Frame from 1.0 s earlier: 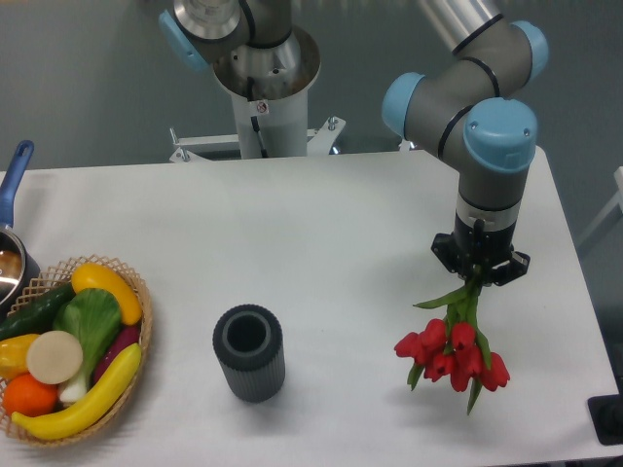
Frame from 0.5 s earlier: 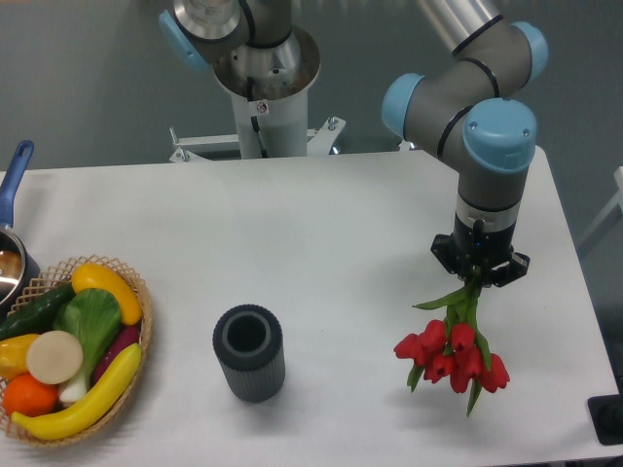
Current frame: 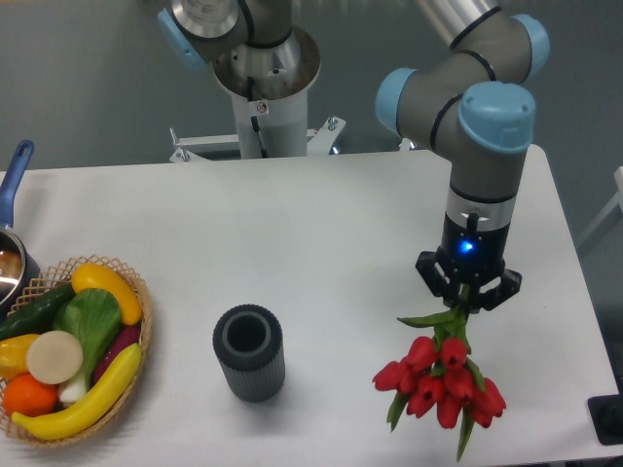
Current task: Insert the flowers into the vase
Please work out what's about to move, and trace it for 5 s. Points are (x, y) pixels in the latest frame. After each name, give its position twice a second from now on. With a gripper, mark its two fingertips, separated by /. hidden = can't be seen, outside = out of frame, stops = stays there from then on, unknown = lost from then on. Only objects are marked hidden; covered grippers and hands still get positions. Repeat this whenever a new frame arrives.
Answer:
red tulip bouquet: (442, 376) (368, 387) (266, 359) (186, 334) (181, 321) (185, 322) (195, 334) (204, 346) (215, 340) stops
gripper: (462, 319)/(461, 318) (378, 355)/(376, 355) (279, 359)/(276, 357) (217, 338)/(214, 334) (211, 336)/(207, 330) (217, 338)/(212, 332) (230, 349)/(224, 340) (245, 352)/(226, 324) (273, 352)/(234, 302) (316, 292)/(268, 249) (451, 248)/(386, 222)

